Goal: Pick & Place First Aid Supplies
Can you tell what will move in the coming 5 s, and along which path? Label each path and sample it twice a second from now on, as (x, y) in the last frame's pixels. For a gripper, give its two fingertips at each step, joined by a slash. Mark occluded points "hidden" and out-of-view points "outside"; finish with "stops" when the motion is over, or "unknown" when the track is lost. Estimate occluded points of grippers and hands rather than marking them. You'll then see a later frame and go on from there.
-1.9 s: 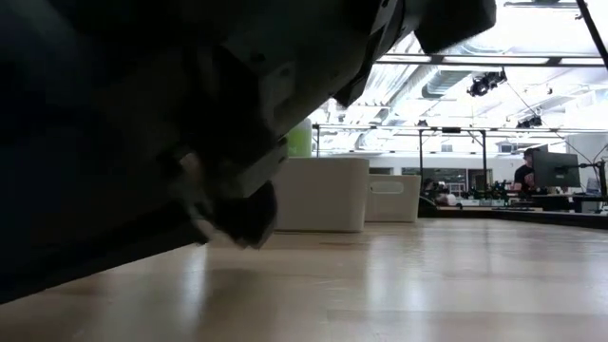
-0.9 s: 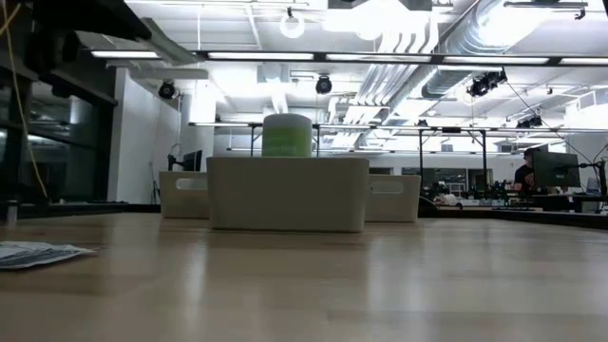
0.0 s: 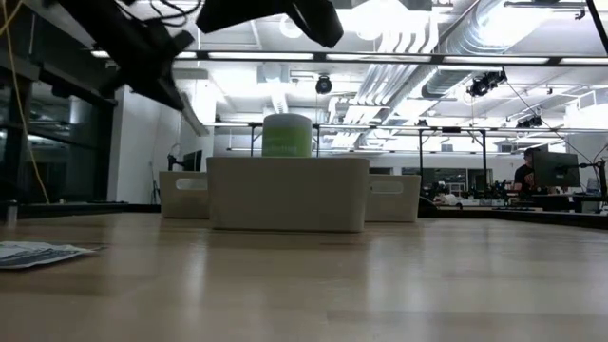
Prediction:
long gray wrapped packet: (190, 115) (194, 147) (198, 173) hidden hidden hidden hidden hidden hidden hidden hidden
robot's left gripper: (182, 108)/(182, 108) (203, 155)/(203, 155) (203, 172)/(205, 171) (192, 169)/(204, 163) (171, 152)/(185, 144) (146, 121)/(159, 108) (111, 132)/(125, 113) (62, 156)/(80, 131) (20, 205)/(44, 175) outside/(4, 181) outside
robot's right gripper: (208, 21)/(208, 21) (239, 56)/(239, 56) (245, 62)/(245, 62) (247, 63)/(247, 63) (247, 54)/(247, 54) (177, 34)/(177, 34) (87, 36)/(87, 36) (39, 133)/(39, 133) (48, 221)/(48, 221) (56, 287)/(56, 287) (54, 290)/(54, 290)

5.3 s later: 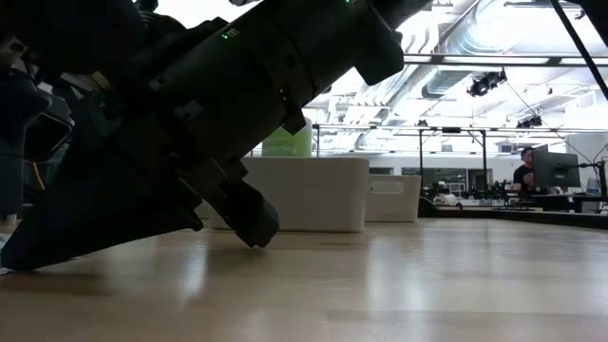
white printed sachet: (24, 255) (23, 253) (22, 252) (21, 251) hidden hidden hidden hidden hidden (313, 58) (360, 104)
robot's left gripper: outside outside/(5, 240) outside (24, 237)/(24, 237) (155, 6)/(155, 6) outside outside outside outside outside (170, 17)/outside
robot's right gripper: (55, 292)/(55, 292) (51, 288)/(51, 288) (50, 288)/(50, 288) (100, 129)/(100, 129) outside outside outside outside outside (294, 23)/(294, 23) (376, 101)/(376, 101)

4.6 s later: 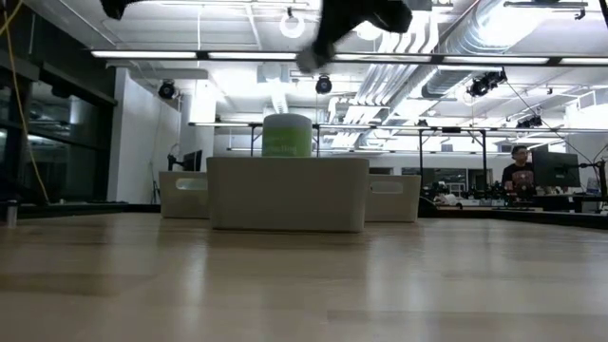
white printed sachet: (313, 58) (371, 115) (385, 131) (384, 157) hidden hidden hidden hidden hidden hidden hidden
robot's left gripper: outside (170, 18)/outside (171, 20)/outside (167, 22)/outside (166, 24)/outside (148, 65)/(157, 38) (16, 116)/outside outside outside outside outside
robot's right gripper: (318, 46)/(318, 46) (377, 109)/(377, 109) (387, 125)/(387, 125) (385, 160)/(385, 160) (371, 162)/(371, 163) (377, 155)/(378, 160) (362, 114)/(363, 123) (342, 79)/(343, 94) (309, 10)/(314, 33) outside outside

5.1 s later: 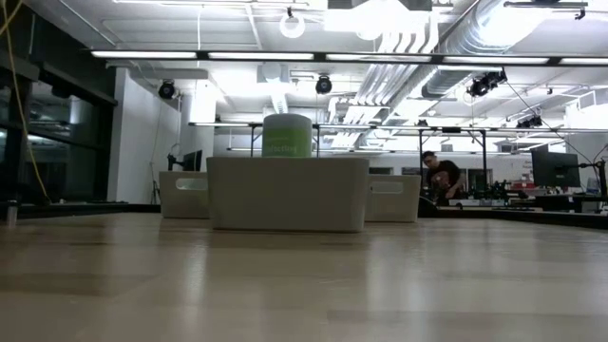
flat white packet: hidden hidden hidden hidden hidden hidden hidden hidden hidden (139, 68) (192, 126)
robot's left gripper: outside outside outside outside outside outside outside outside outside (134, 67)/(134, 67) (188, 119)/(188, 119)

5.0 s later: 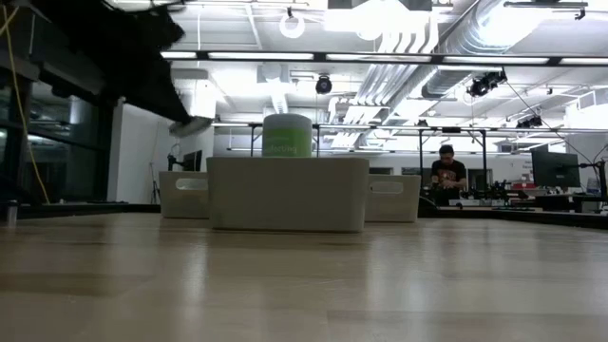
flat white packet: (192, 126) (199, 149) (195, 167) (197, 179) hidden hidden hidden hidden hidden hidden hidden
robot's left gripper: (188, 119)/(188, 119) (205, 140)/(205, 140) (192, 164)/(192, 164) (193, 169)/(194, 169) (192, 156)/(200, 154) (164, 127)/(168, 115) (83, 72)/(75, 47) (65, 45)/(49, 12) (39, 48)/(7, 6) (38, 57)/(1, 8) (30, 67)/outside
robot's right gripper: outside (326, 13)/(339, 29) (324, 46)/(337, 56) (321, 52)/(335, 62) (322, 51)/(335, 61) (330, 42)/(340, 55) (357, 14)/(362, 31) outside/(377, 17) (447, 50)/(444, 65) (488, 83)/(487, 86) (498, 109)/(498, 109)

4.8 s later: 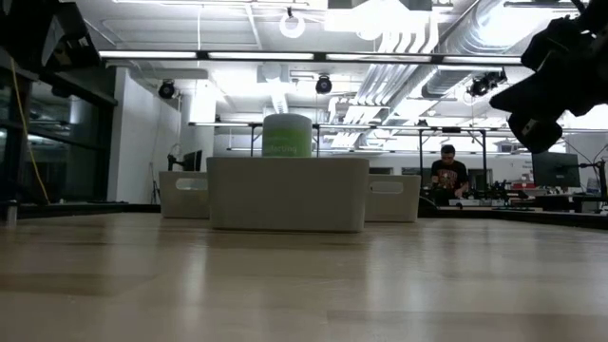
wrapped adhesive bandage: hidden hidden hidden hidden hidden hidden hidden hidden (189, 98) (211, 89) (212, 131)
robot's left gripper: (27, 66)/outside (26, 71)/outside outside outside outside outside outside outside (178, 92)/(178, 92) (207, 82)/(207, 82) (209, 132)/(209, 132)
robot's right gripper: (493, 101)/(492, 101) (491, 117)/(491, 117) stops

